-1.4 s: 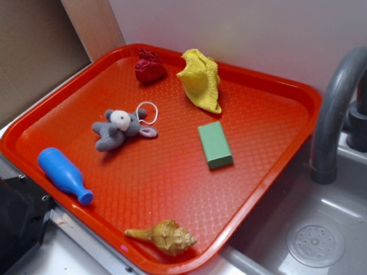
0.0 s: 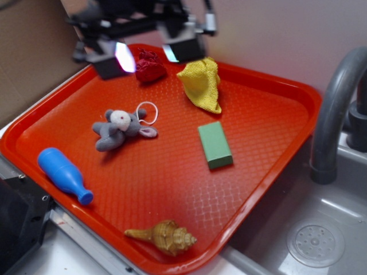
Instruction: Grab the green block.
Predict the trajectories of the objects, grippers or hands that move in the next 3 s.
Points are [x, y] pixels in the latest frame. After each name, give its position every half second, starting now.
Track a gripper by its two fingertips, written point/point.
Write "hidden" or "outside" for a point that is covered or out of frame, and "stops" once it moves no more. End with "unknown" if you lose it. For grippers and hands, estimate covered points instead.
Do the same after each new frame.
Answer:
green block: [216, 145] [216, 145] [216, 147] [216, 153] [168, 113] [109, 62] [73, 31]
robot's right gripper: [134, 75]/[190, 62] [190, 125]/[242, 114] [184, 151]/[232, 143] [202, 152]/[239, 145] [194, 146]/[226, 144] [142, 70]/[172, 72] [85, 5]/[108, 13]

